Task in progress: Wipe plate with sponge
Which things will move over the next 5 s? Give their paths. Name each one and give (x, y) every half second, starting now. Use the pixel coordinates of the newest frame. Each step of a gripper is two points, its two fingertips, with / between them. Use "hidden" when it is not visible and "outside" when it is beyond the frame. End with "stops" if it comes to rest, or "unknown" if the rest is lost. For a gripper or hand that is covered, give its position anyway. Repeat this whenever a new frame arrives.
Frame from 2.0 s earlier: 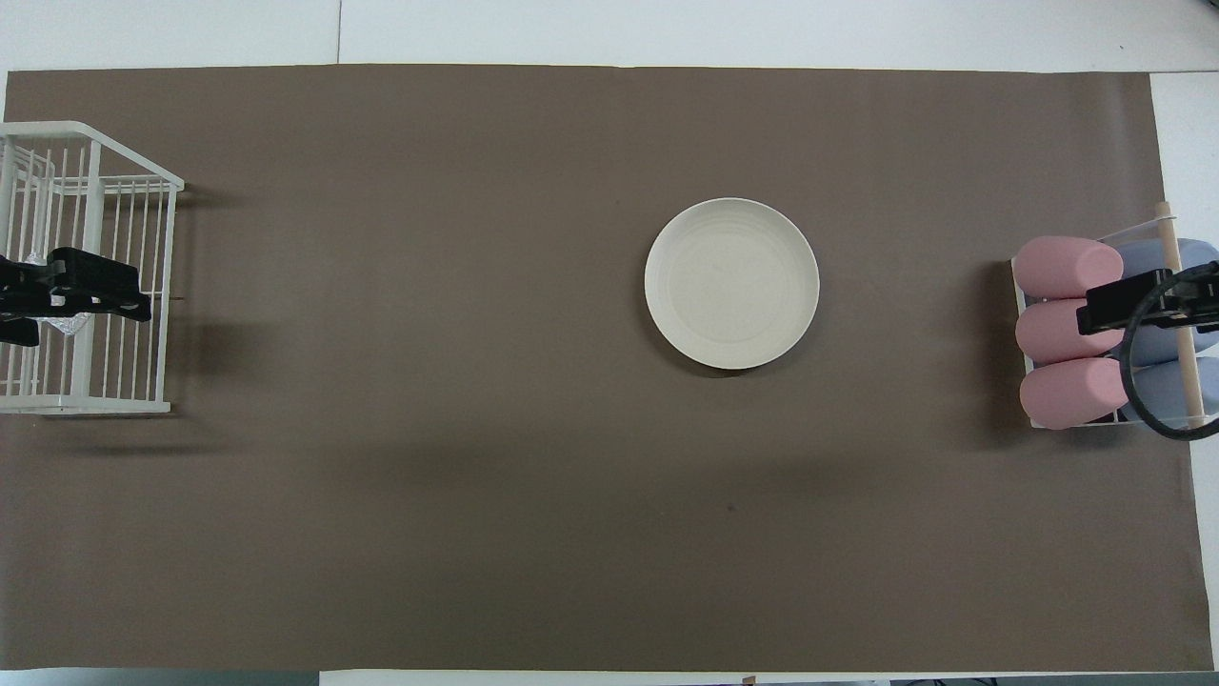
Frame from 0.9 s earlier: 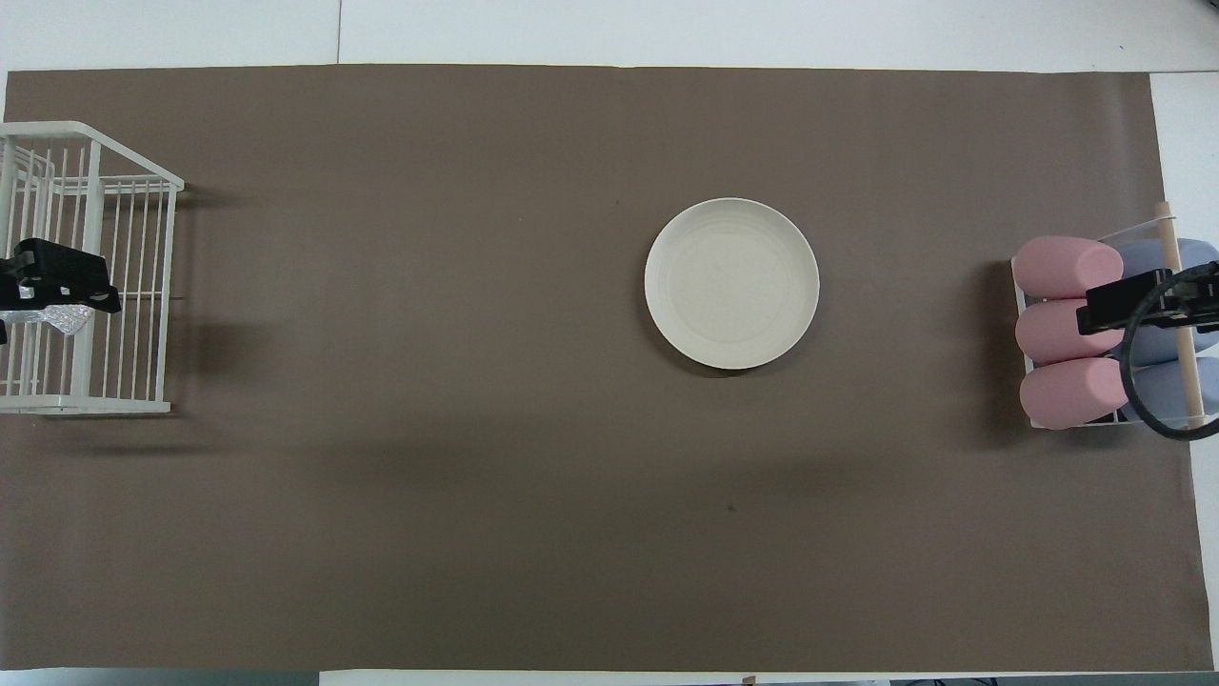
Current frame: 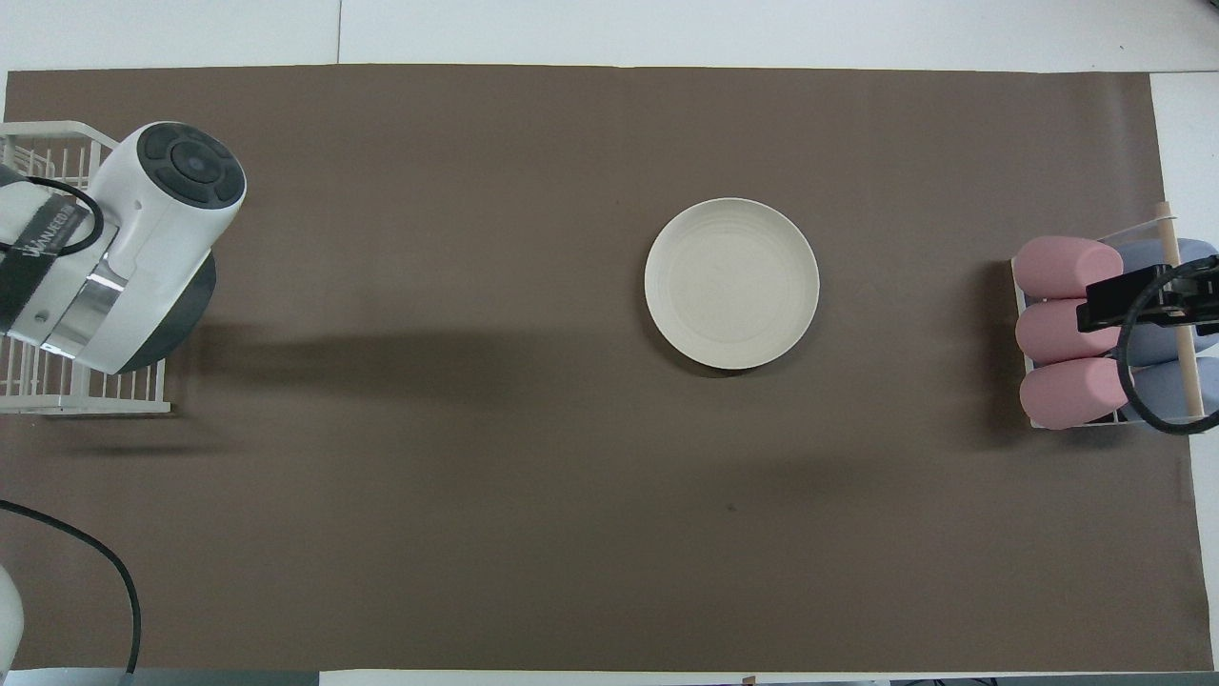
silver mesh sponge: hidden hidden hidden hidden (118, 293) (214, 275) (335, 327) (438, 389) (491, 418) (515, 426) (510, 429)
robot's left gripper: (125, 297)/(21, 292) (114, 291)/(31, 285) (69, 284)/(64, 284) (34, 258)/(29, 258) (121, 275)/(116, 277) (187, 251)/(185, 254) (309, 321)/(309, 324) (421, 387)/(421, 390) (491, 423)/(491, 424) stops
robot's right gripper: (1199, 320)/(1086, 317) (1187, 324)/(1073, 314) (1185, 330)/(1072, 308) (1168, 334)/(1055, 306) (1153, 345)/(1045, 304) (1108, 372)/(1015, 305) (1023, 395)/(951, 304) (857, 415)/(811, 309) (674, 454)/(646, 343) (574, 476)/(553, 372) (550, 498)/(527, 401)

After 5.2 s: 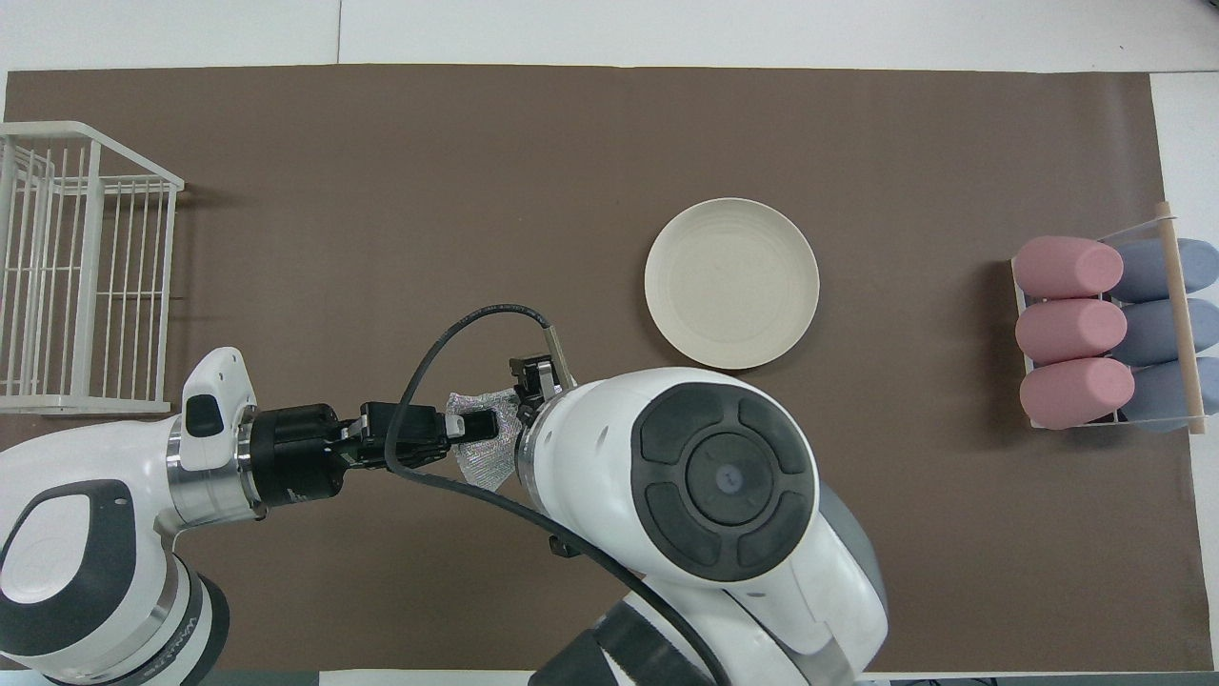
silver mesh sponge: (509, 431) (511, 437) (550, 428) (629, 390) (677, 351) (734, 326) (715, 335) (716, 334) (751, 320) (714, 333) (689, 328)
robot's left gripper: (491, 420)/(491, 421) (497, 429)/(497, 430) (495, 428)/(497, 438) (442, 416)/(431, 444) (376, 413)/(340, 439) (296, 407)/(250, 434) (256, 385)/(201, 411) stops
robot's right gripper: (550, 497)/(528, 405) (540, 456)/(535, 432) (543, 450)/(541, 441) (680, 352)/(676, 346) (696, 336)/(694, 331) (746, 313)/(743, 309) (740, 316)/(736, 311) (712, 328)/(708, 323) (780, 301)/(776, 297) (720, 323)/(716, 319) (707, 322)/(703, 318)

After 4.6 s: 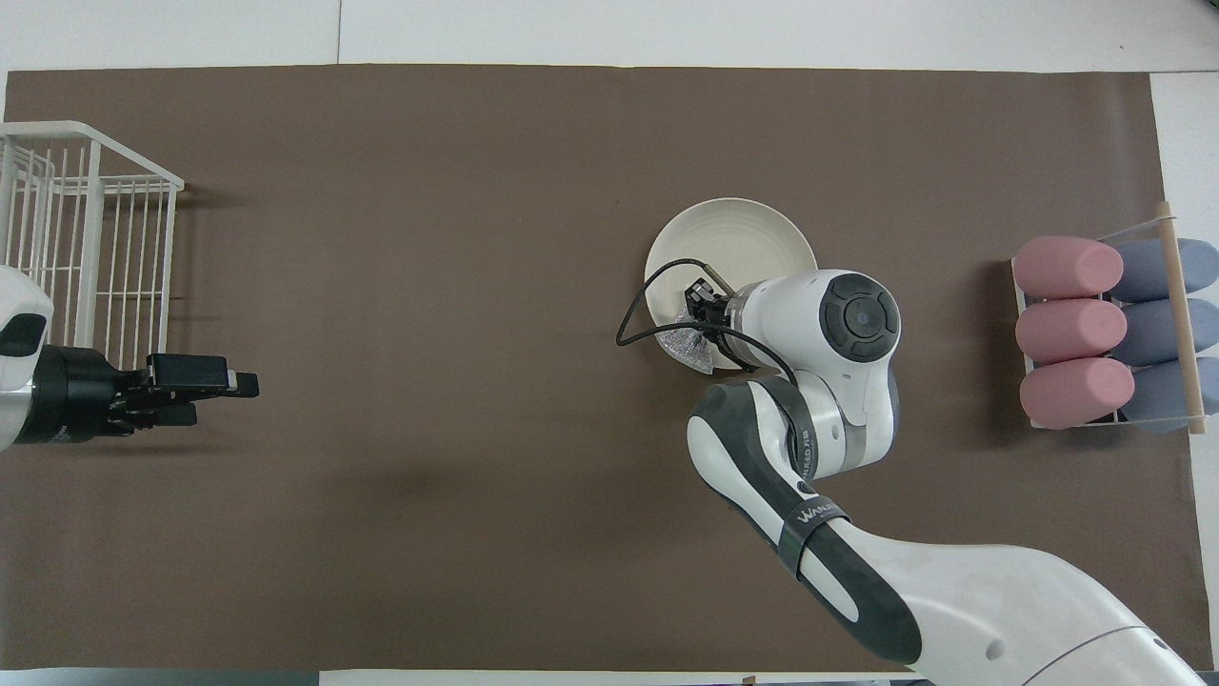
silver mesh sponge: (691, 341) (688, 324) (674, 326) (629, 385) hidden hidden hidden hidden hidden (564, 415) (508, 411)
robot's left gripper: (251, 385)/(193, 412) (251, 385)/(193, 412) (269, 370)/(222, 407) (304, 325)/(292, 378) (396, 342)/(381, 396) (500, 344)/(474, 400) (515, 349)/(494, 401) (520, 381)/(519, 385) (520, 385)/(519, 388) (517, 385)/(516, 388) (467, 362)/(466, 365)
robot's right gripper: (704, 329)/(701, 324) (705, 319)/(701, 314) (715, 313)/(710, 306) (634, 388)/(631, 379) (590, 411)/(587, 402) (589, 407)/(586, 399) (588, 407)/(585, 399) (588, 407)/(585, 399) (587, 407)/(584, 399) (649, 421)/(602, 350) (848, 358)/(755, 291)

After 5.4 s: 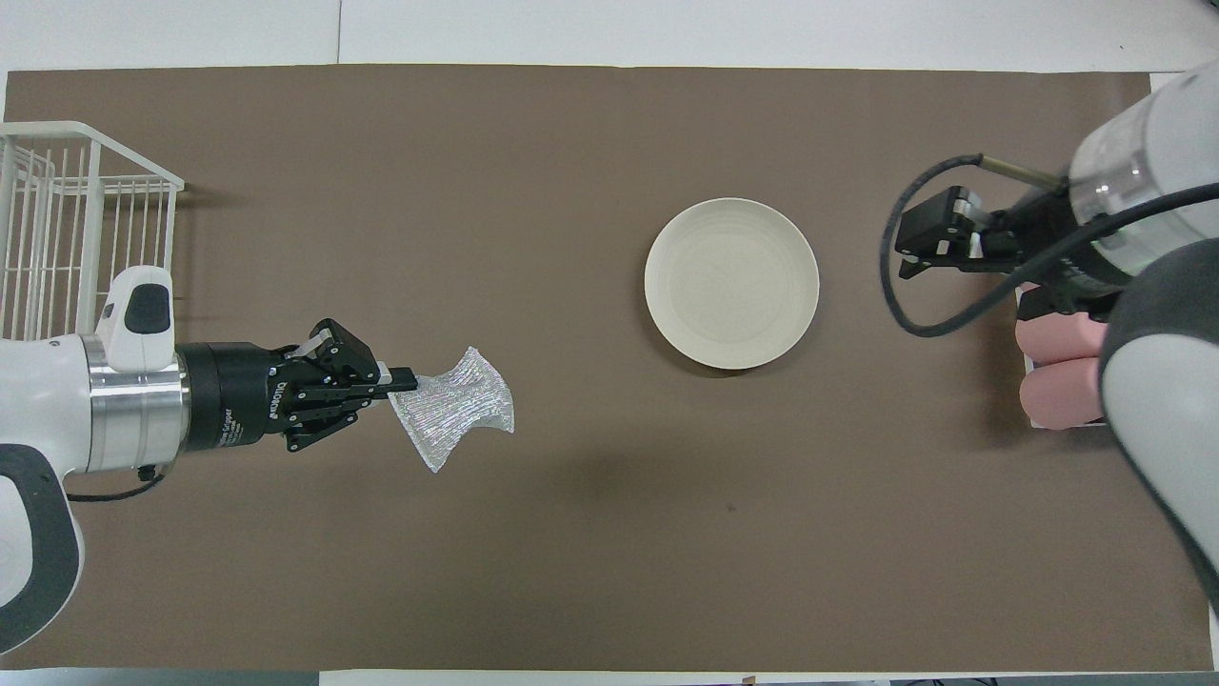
silver mesh sponge: (451, 406) (338, 437) (213, 429) (126, 395) (86, 355) (46, 315) (35, 298) (47, 299) stops
robot's left gripper: (409, 377)/(408, 379) (320, 409)/(318, 411) (181, 389)/(178, 390) (99, 351)/(95, 351) (35, 291)/(31, 290) (38, 266)/(34, 266) (58, 263)/(55, 263) (81, 265)/(50, 263) (120, 260)/(19, 259) (116, 232)/(6, 250) (81, 258)/outside
robot's right gripper: (1018, 304)/(909, 267) (1142, 304)/(1028, 297) (1170, 329)/(1058, 334) (1180, 322)/(1071, 326) (1211, 330)/(1098, 324) (1209, 313)/(1096, 306) stops

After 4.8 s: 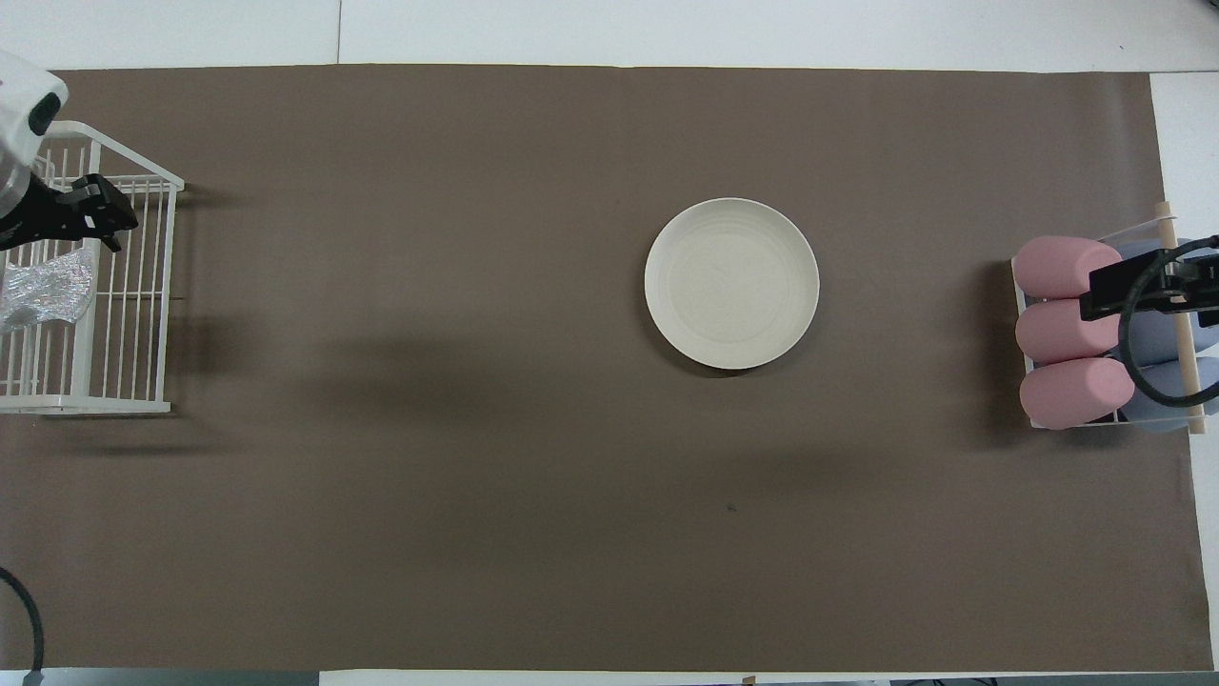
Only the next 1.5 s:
robot's left gripper: (106, 242)/outside (98, 297)/outside (154, 349)/(54, 375) (149, 307)/(44, 331)

